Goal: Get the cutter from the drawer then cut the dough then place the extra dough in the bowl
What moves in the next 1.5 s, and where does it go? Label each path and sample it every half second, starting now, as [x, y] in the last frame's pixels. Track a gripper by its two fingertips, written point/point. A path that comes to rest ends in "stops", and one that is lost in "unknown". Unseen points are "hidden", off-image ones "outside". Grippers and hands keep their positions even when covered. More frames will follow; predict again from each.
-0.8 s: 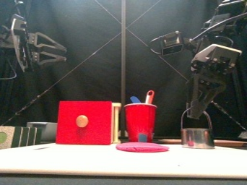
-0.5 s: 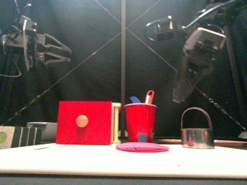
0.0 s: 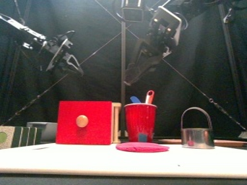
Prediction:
left gripper: [83, 73]/[81, 76] [96, 92]/[94, 93] [104, 101]/[101, 102] [103, 103]/[100, 104]
right gripper: [129, 85]/[125, 82] [106, 103]/[101, 100] [88, 123]/[85, 119] [77, 126]/[76, 122]

